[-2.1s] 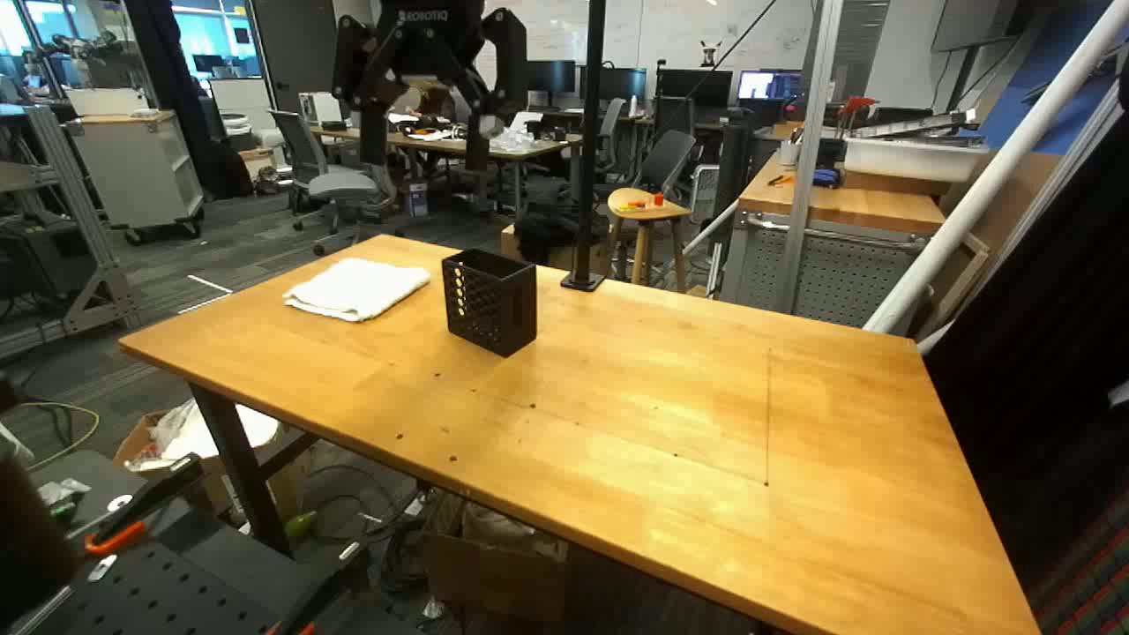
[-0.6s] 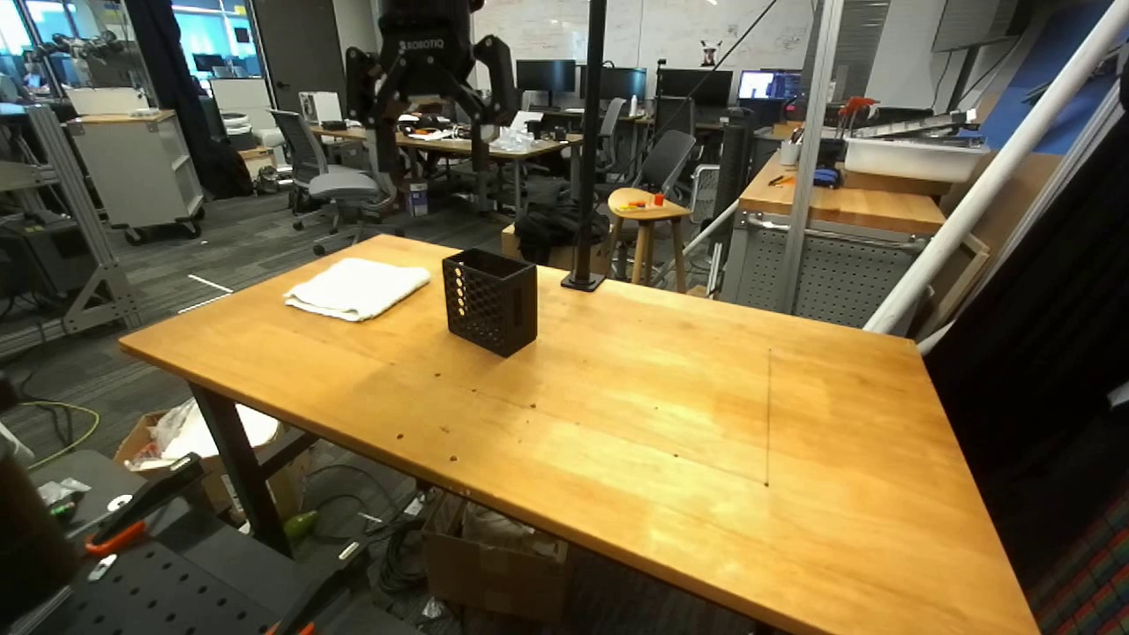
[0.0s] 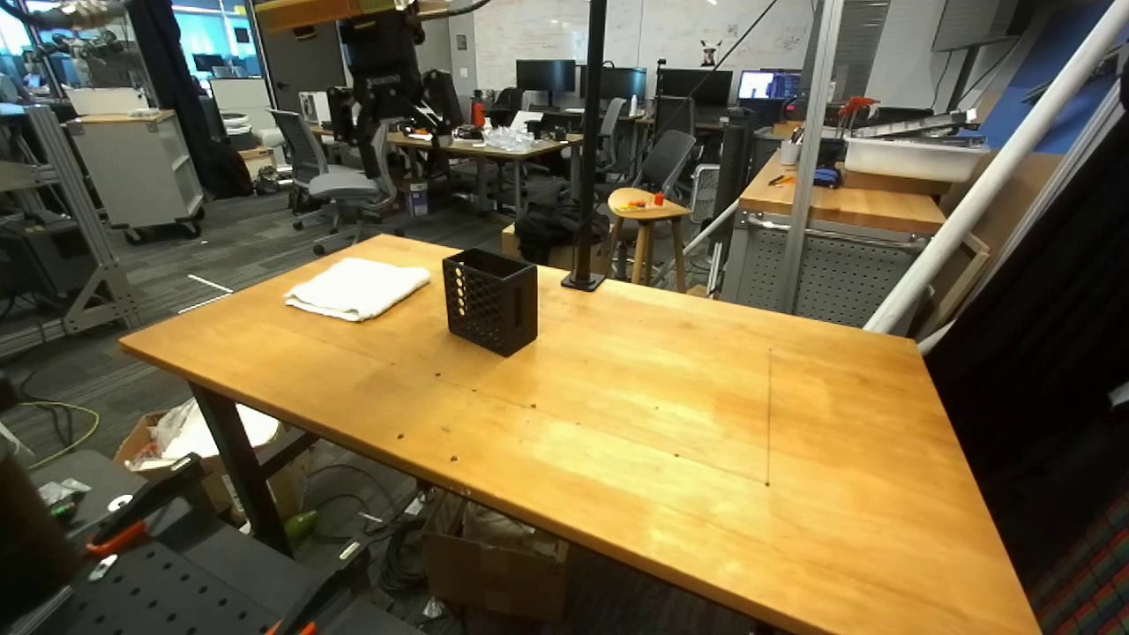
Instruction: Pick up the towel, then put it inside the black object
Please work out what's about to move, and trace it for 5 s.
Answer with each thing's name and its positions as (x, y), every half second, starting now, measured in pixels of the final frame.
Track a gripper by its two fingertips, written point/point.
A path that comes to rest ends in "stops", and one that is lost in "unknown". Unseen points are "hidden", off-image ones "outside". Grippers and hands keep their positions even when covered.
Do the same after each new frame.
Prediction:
white towel: (356, 289) (356, 289) (356, 289) (356, 289) (356, 289) (355, 289) (354, 289) (360, 286) (392, 264) (423, 237) (447, 221)
gripper: (443, 170)/(378, 179) (423, 171)/(369, 180) (400, 204)/(352, 209) (396, 238)/(352, 241) (391, 278)/(348, 278) (384, 301)/(345, 298) (371, 300)/(357, 299) (374, 290)/(369, 290) (402, 255)/(396, 255) (431, 228)/(425, 228) (458, 210)/(452, 210)

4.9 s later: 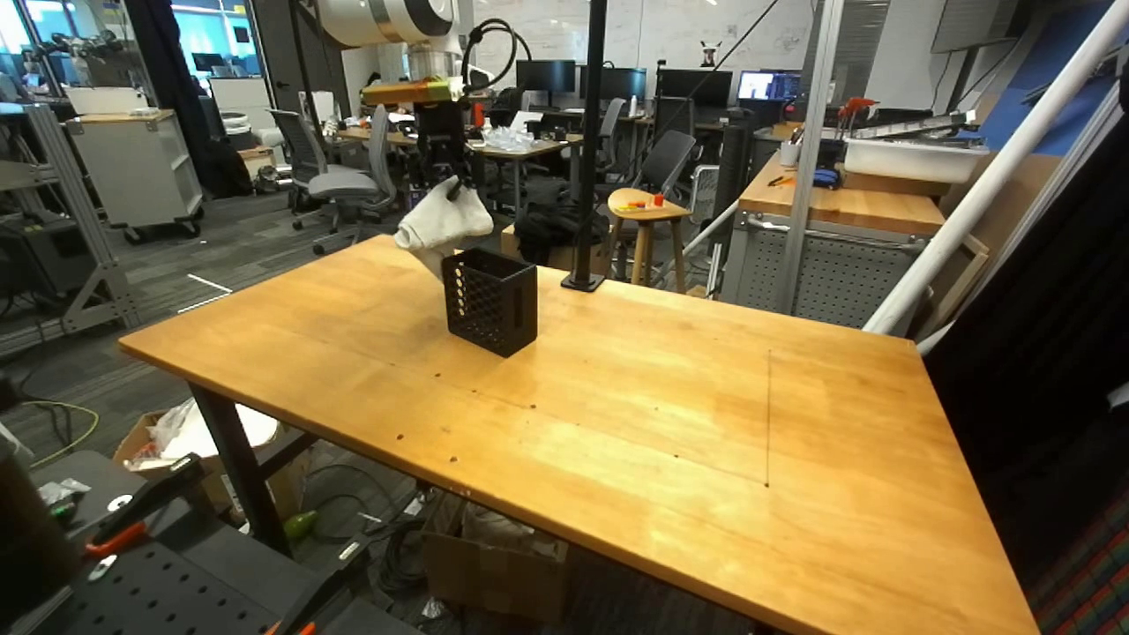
white towel: (443, 222) (474, 211) (491, 219) (501, 224) (497, 245) (492, 267) (495, 275) (498, 278) (501, 276) (504, 272) (506, 268)
gripper: (454, 212)/(448, 212) (487, 203)/(481, 203) (509, 205)/(502, 205) (512, 213)/(505, 213) (501, 239)/(494, 239) (494, 267)/(487, 267) (495, 287)/(489, 286) (495, 289)/(488, 288) (508, 285)/(476, 281) (517, 272)/(466, 268) (528, 239)/(474, 242)

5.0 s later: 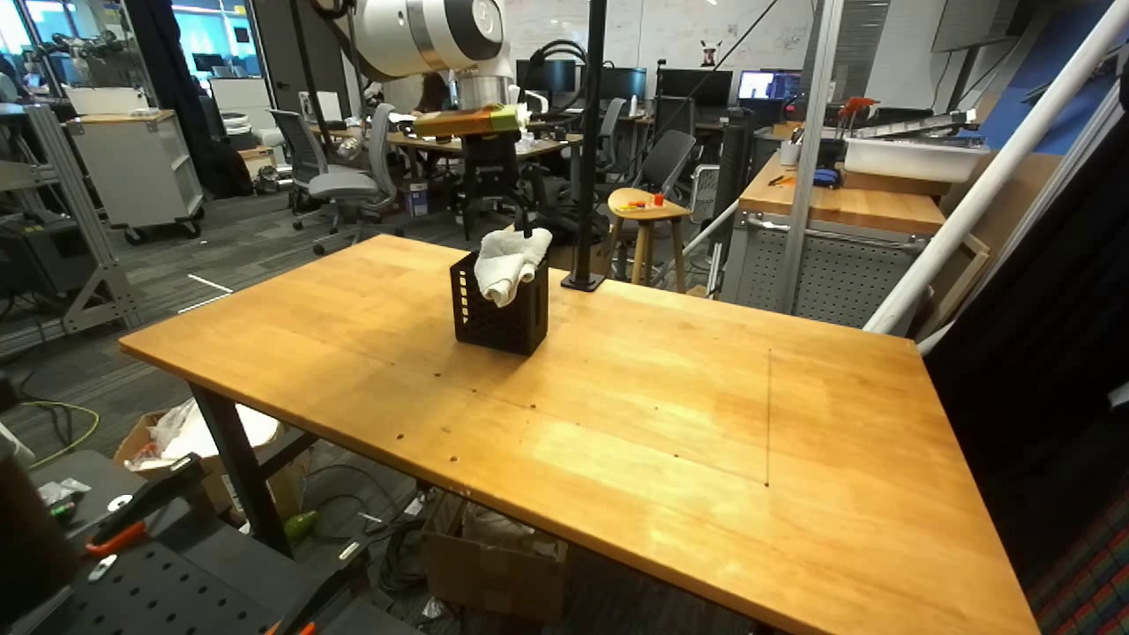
white towel: (506, 268) (507, 269) (508, 271) (507, 273) (503, 277) (498, 280) (496, 284) (493, 284) (488, 282) (485, 279) (483, 272)
gripper: (528, 239)/(474, 242) (515, 232)/(483, 235) (506, 245)/(499, 246) (525, 259)/(517, 260) (517, 269)/(509, 269) (511, 284)/(503, 284) (503, 301)/(495, 300) (502, 302)/(494, 301) (495, 297)/(487, 296) (489, 279)/(481, 278) (494, 254)/(486, 254)

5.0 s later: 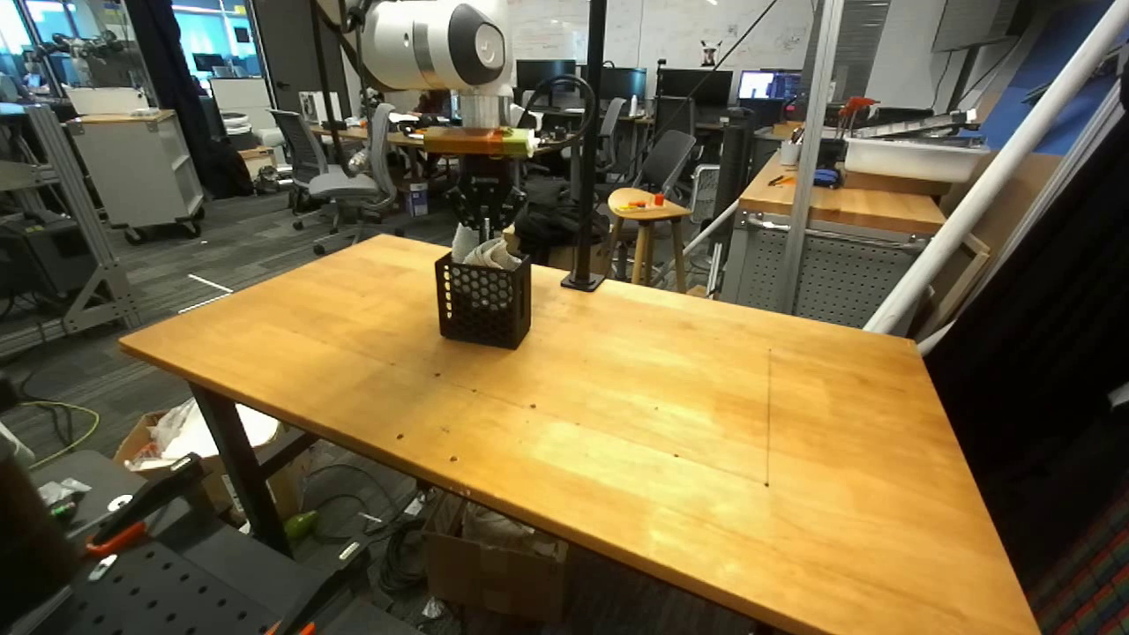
white towel: (483, 272) (482, 268) (482, 268) (482, 268) (482, 268) (481, 268) (480, 268) (476, 274) (475, 284) (475, 291) (471, 299)
gripper: (494, 254)/(486, 254) (496, 220)/(487, 221) (491, 207)/(483, 208) (496, 210)/(488, 211) (504, 219)/(497, 219) (510, 232)/(503, 233) (509, 232)/(501, 233) (484, 240)/(476, 241) (471, 254)/(462, 254) (469, 270)/(461, 270) (474, 278)/(466, 278)

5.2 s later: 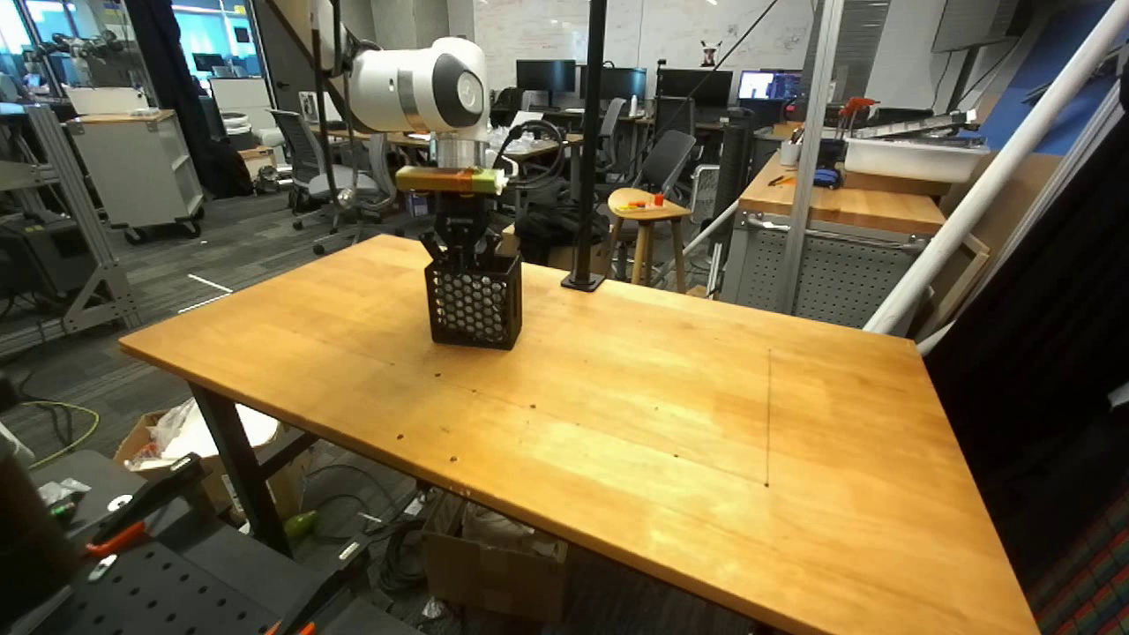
gripper: (467, 295)/(459, 295) (462, 313)/(455, 312) (461, 311)/(453, 309) (455, 275)/(447, 274) (445, 252)/(436, 252) (455, 224)/(447, 225) (462, 233)/(454, 234) (467, 241)/(459, 241) (461, 250)/(453, 250) (455, 258)/(447, 259) (452, 272)/(444, 272)

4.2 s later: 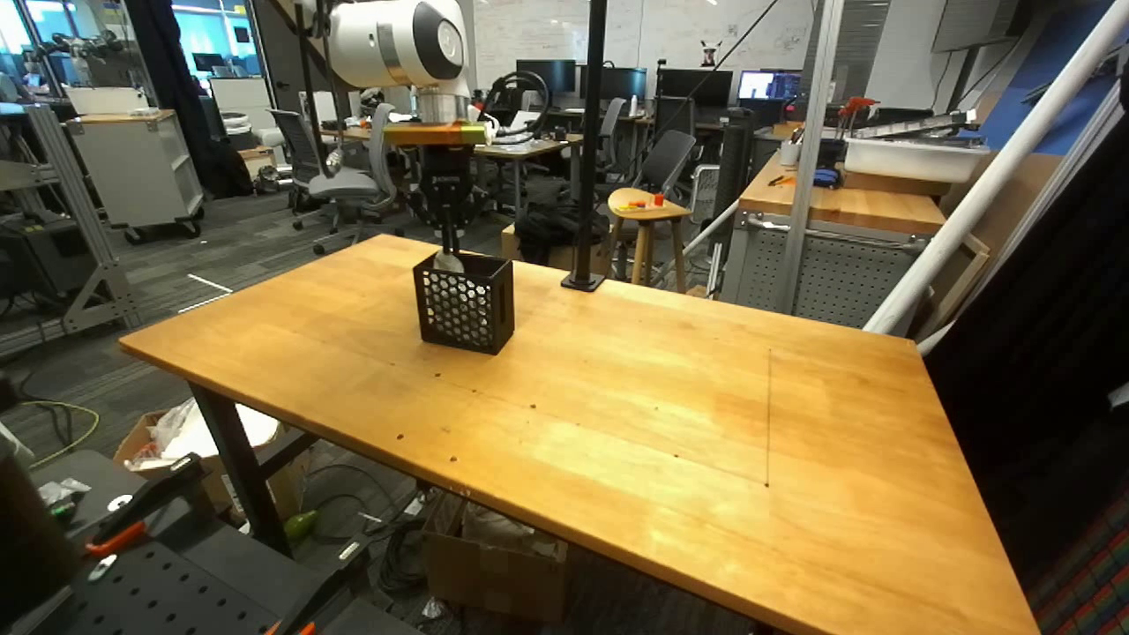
white towel: (459, 303) (459, 306) (460, 308) (460, 310) (461, 310) (468, 312) (481, 315) stops
black perforated basket: (464, 302) (464, 302) (464, 302) (464, 302) (465, 302) (470, 303) (481, 306) stops
gripper: (458, 254)/(450, 254) (453, 263)/(445, 263) (452, 278)/(444, 277) (452, 287)/(444, 286) (450, 289)/(443, 287) (460, 299)/(452, 298) (478, 306)/(469, 304) (483, 310)/(474, 309) (478, 319)/(470, 317) (476, 320)/(468, 318) (478, 300)/(469, 299)

